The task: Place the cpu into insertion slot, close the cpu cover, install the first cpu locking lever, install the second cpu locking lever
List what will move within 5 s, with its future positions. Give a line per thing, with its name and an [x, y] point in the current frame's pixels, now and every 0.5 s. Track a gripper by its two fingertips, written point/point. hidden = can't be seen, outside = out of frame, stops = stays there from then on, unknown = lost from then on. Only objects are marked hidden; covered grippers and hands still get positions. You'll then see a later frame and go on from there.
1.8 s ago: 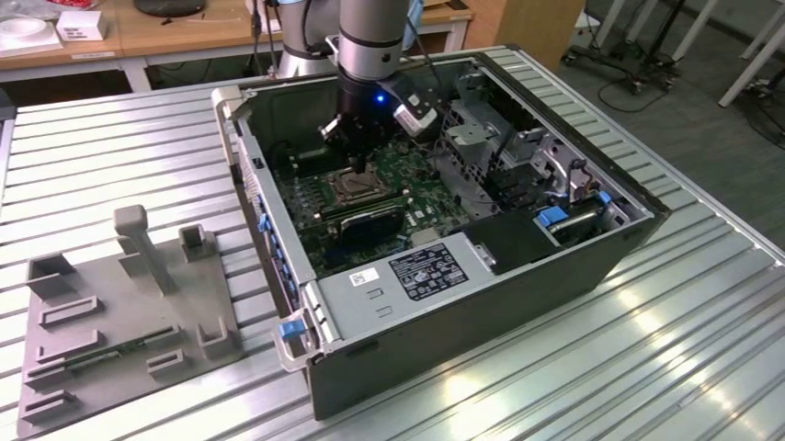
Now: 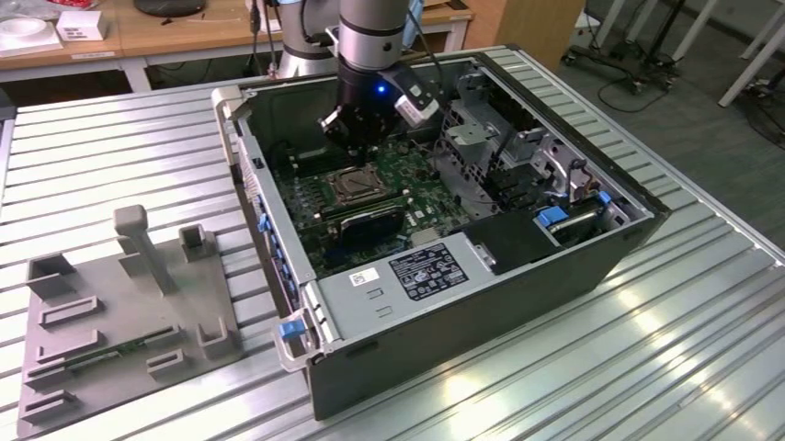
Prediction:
gripper: [361, 165]/[360, 165] [361, 166]/[361, 166] [362, 168]/[362, 168] [364, 170]/[363, 170] [365, 172]/[365, 172] [366, 174]/[366, 174] [368, 177]/[368, 177] stops

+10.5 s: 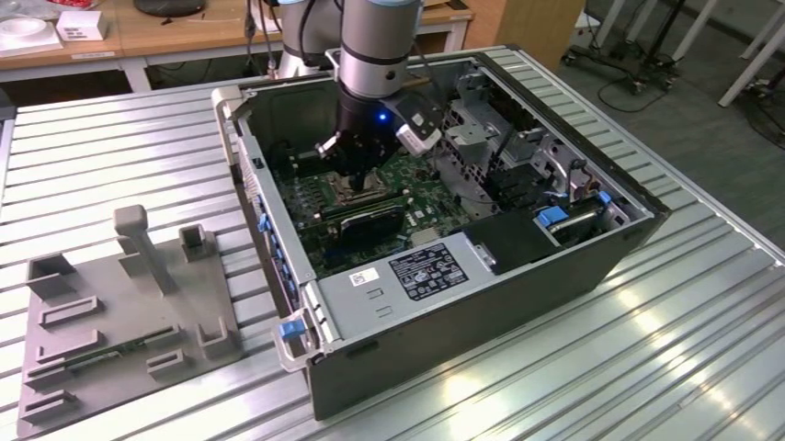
gripper: [358, 190]/[358, 190] [357, 191]/[357, 192] [357, 192]/[356, 192] [354, 193]/[354, 194] [352, 195]/[352, 195] [350, 198]/[349, 199] [349, 200]/[349, 201] stops

